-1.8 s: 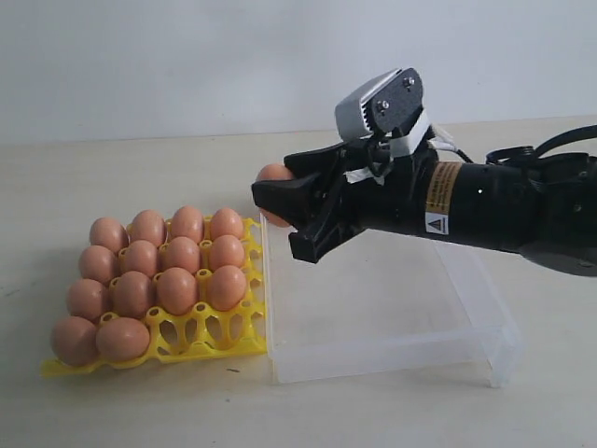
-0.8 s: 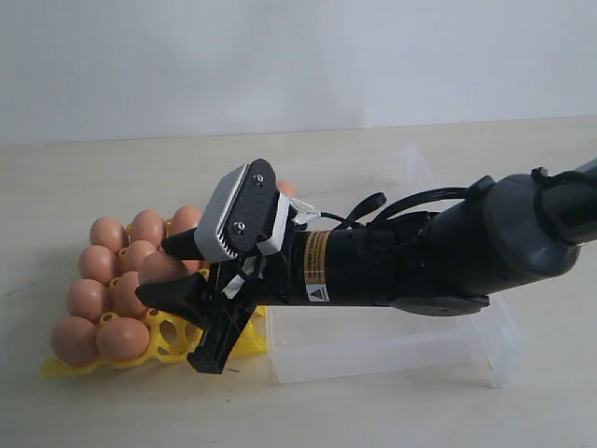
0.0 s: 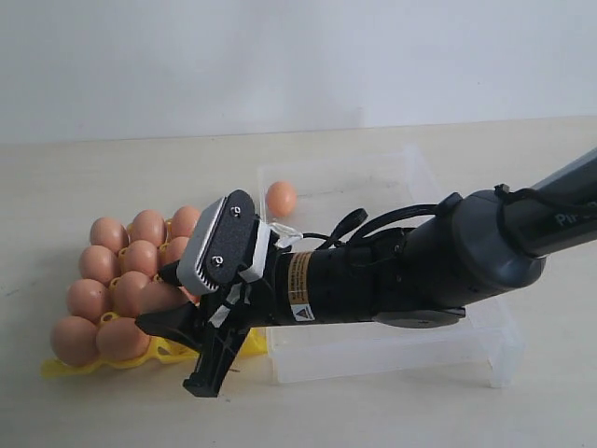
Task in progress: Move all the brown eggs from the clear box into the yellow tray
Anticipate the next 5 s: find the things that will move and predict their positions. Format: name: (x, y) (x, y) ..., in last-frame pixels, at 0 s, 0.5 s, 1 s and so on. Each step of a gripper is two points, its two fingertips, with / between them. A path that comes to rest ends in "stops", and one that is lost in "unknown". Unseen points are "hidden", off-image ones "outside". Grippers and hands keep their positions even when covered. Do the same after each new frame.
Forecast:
brown egg: (163, 305) (158, 297) (157, 301) (174, 331) stops
robot's right gripper: (143, 324)/(165, 276) (138, 313)/(160, 266) (133, 311)/(156, 264) (130, 313)/(159, 258) (178, 182)/(209, 158) (336, 126)/(336, 126) (307, 157)/(322, 153) (278, 162)/(320, 156) (265, 180)/(305, 177) (269, 176)/(306, 176) (269, 185)/(306, 188)

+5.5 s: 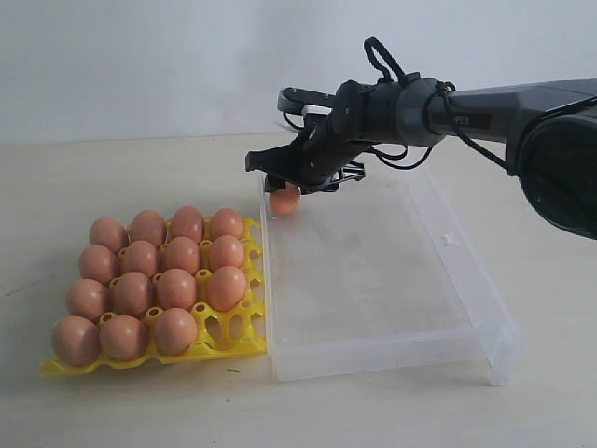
brown egg: (285, 199) (286, 201) (288, 204) (289, 203) (282, 201) (285, 203) (286, 203) (288, 206) (305, 174) (268, 208) (240, 199)
robot's right gripper: (268, 185)/(304, 188) (267, 189)/(298, 190) (274, 177)/(293, 175) (297, 175)/(314, 173) (279, 185)/(314, 189) (268, 194)/(302, 205) (268, 193)/(299, 204) (264, 206)/(295, 209) (287, 152)/(322, 148) (238, 221)/(274, 198) (215, 212)/(252, 182)

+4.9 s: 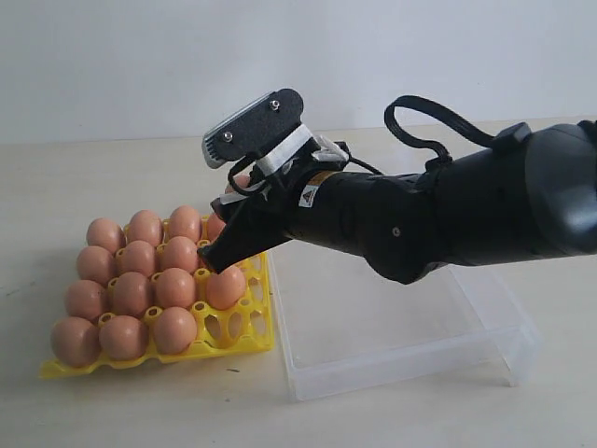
brown egg: (243, 198) (224, 208) (234, 199) (244, 197) (238, 250) (227, 315) (225, 315) (218, 308) (213, 302) (211, 302) (208, 305)
robot's right gripper: (217, 211)/(254, 182) (197, 221)/(234, 191) (204, 209)/(243, 184) (215, 204)/(255, 174) (206, 274)/(238, 234) (212, 310)/(237, 270) (205, 335)/(228, 294) (195, 324)/(220, 284) (178, 316)/(204, 276) (186, 318)/(211, 279) (180, 323)/(206, 285)

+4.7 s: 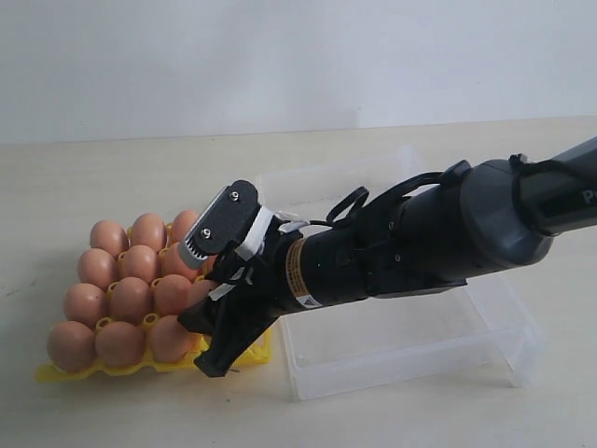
brown egg: (211, 303) (206, 306) (205, 302) (219, 329) (222, 334) stops
robot's right gripper: (186, 321)/(211, 282) (179, 323)/(206, 285) (178, 317)/(207, 280) (176, 312)/(212, 272) (235, 161)/(280, 135) (422, 100)/(424, 100) (530, 52)/(531, 52) (519, 55)/(519, 55) outside outside outside

